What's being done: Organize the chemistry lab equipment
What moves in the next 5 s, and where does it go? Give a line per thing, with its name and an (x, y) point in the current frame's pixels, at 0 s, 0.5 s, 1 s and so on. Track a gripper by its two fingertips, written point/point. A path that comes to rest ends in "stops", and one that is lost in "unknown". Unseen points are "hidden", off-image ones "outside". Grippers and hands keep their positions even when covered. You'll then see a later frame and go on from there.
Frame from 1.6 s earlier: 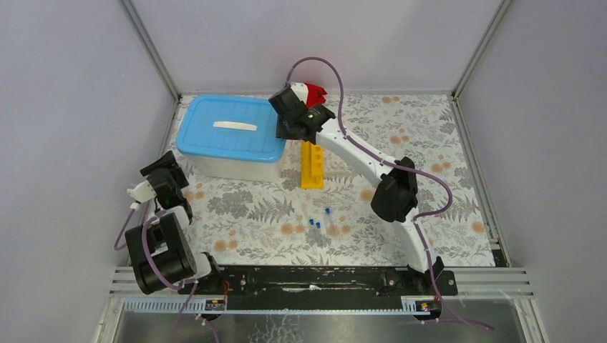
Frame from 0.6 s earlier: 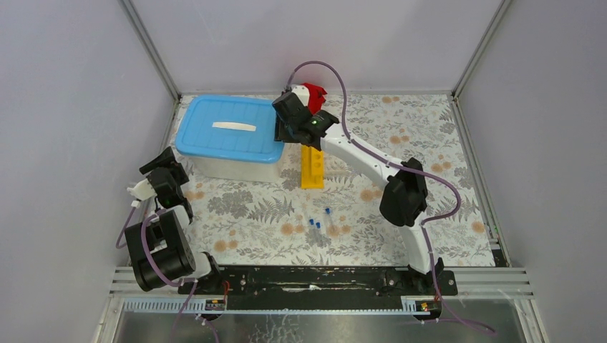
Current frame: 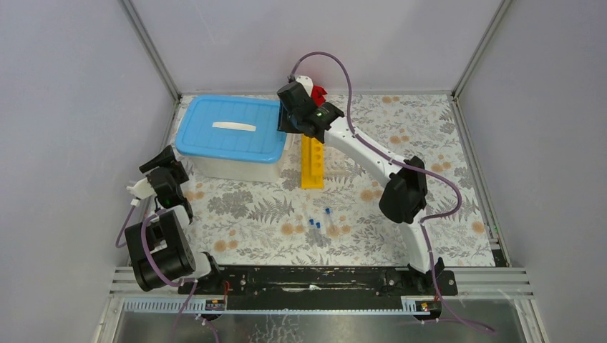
robot's left gripper: (176, 159)/(167, 145) (176, 159)/(167, 145) (177, 159)/(167, 145) (177, 158)/(167, 145) (178, 158)/(168, 144) (178, 157)/(169, 143) (177, 155)/(168, 141) (173, 154)/(166, 140) (167, 154)/(161, 138) (164, 163)/(156, 147) (160, 152)/(155, 136)
robot's right gripper: (281, 124)/(289, 125) (281, 122)/(285, 123) (281, 120)/(285, 121) (281, 117)/(285, 118) (280, 113)/(284, 113) (277, 109)/(282, 109) (276, 108)/(286, 108) (281, 109)/(294, 109) (275, 112)/(289, 112) (274, 118)/(286, 118) (276, 118)/(286, 117)

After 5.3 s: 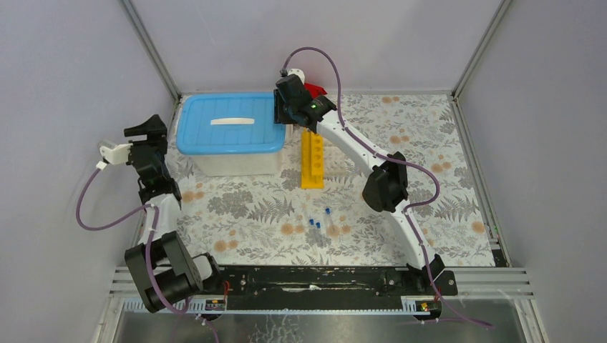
robot's left gripper: (152, 132)/(152, 115) (158, 119)/(168, 103) (176, 124)/(191, 111) (172, 139)/(186, 126) (174, 136)/(183, 127) (175, 134)/(183, 126) stops
robot's right gripper: (276, 118)/(286, 117) (275, 118)/(286, 117) (275, 118)/(286, 117) (275, 118)/(286, 118) (274, 119)/(286, 118) (284, 124)/(302, 123) (288, 129)/(304, 133) (285, 117)/(297, 126) (284, 119)/(295, 129) (283, 122)/(294, 132) (278, 117)/(288, 127)

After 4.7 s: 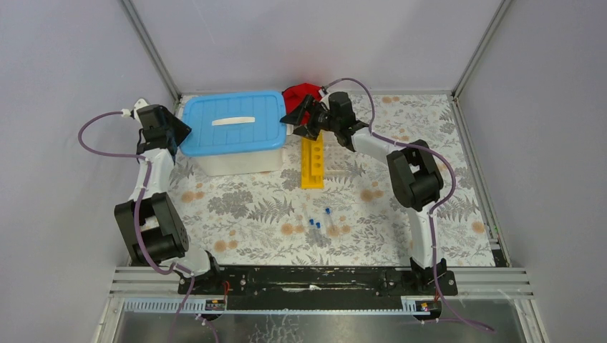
robot's left gripper: (179, 135)/(186, 126) (179, 135)/(187, 126) (179, 135)/(187, 127) (180, 135)/(188, 126) (181, 135)/(188, 126) (181, 134)/(188, 126) (177, 151)/(184, 135) (176, 155)/(180, 137) (181, 148)/(185, 131) (184, 143)/(185, 127) (187, 136)/(187, 125)
robot's right gripper: (281, 121)/(292, 131) (279, 116)/(288, 127) (281, 115)/(288, 126) (277, 113)/(288, 121) (276, 117)/(285, 118) (278, 116)/(286, 115) (280, 116)/(287, 115) (280, 117)/(287, 116) (282, 118)/(289, 117) stops

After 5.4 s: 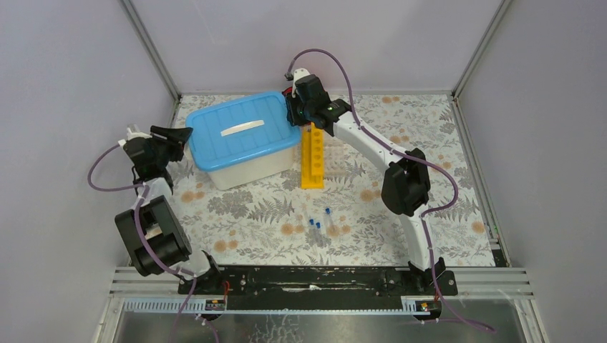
white storage box with blue lid: (243, 139) (244, 139) (247, 139) (245, 134) (241, 127) stops
robot's left gripper: (187, 136)/(189, 126) (188, 139)/(194, 130) (189, 136)/(196, 130) (188, 131)/(194, 125) (184, 113)/(190, 108) (180, 115)/(189, 104) (168, 116)/(179, 99) (190, 123)/(204, 107) (261, 165)/(279, 160) (262, 195)/(280, 188) (250, 200)/(267, 191)
robot's right gripper: (290, 118)/(296, 116) (290, 118)/(296, 116) (292, 118)/(298, 116) (290, 116)/(296, 114) (284, 113)/(290, 111) (275, 117)/(291, 111) (280, 127)/(302, 118) (320, 151)/(343, 143) (330, 209)/(344, 203) (312, 237)/(322, 230) (299, 237)/(307, 230)

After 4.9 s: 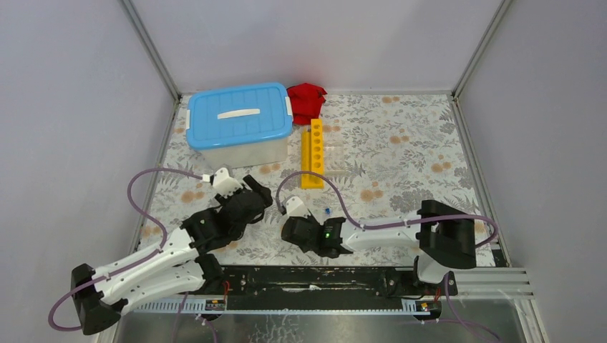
robot's left gripper: (251, 199)/(269, 190) (248, 201)/(265, 191) (248, 202)/(264, 192) (248, 202)/(264, 192) (247, 202)/(263, 192) (246, 203)/(262, 192) (269, 189)/(288, 182) (285, 182)/(298, 178) (294, 191)/(302, 189) (296, 195)/(300, 194) (297, 198)/(298, 198)
robot's right gripper: (301, 238)/(310, 231) (298, 230)/(305, 225) (296, 229)/(302, 224) (300, 229)/(305, 225) (300, 228)/(300, 228) (300, 222)/(300, 222) (299, 208)/(299, 208) stops

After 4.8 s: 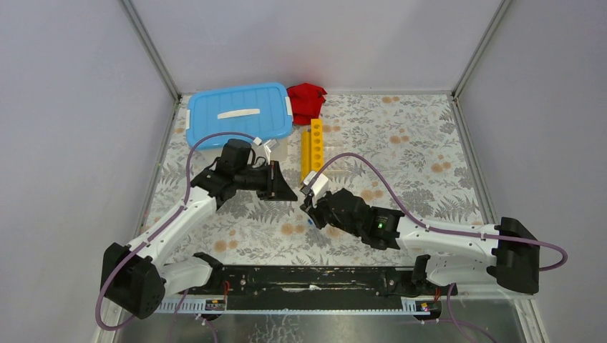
robot's left gripper: (297, 198)/(298, 198) (298, 196)/(298, 196) (296, 171)/(296, 171) (294, 141)/(294, 141) (316, 125)/(316, 125) (322, 116)/(322, 116) (312, 101)/(312, 101) (307, 102)/(307, 102) (310, 102)/(310, 102) (310, 107)/(310, 107) (306, 110)/(306, 110)
robot's right gripper: (301, 206)/(301, 206) (302, 205)/(302, 205) (298, 207)/(311, 192) (310, 196)/(329, 183) (335, 181)/(362, 175) (355, 179)/(381, 178) stops

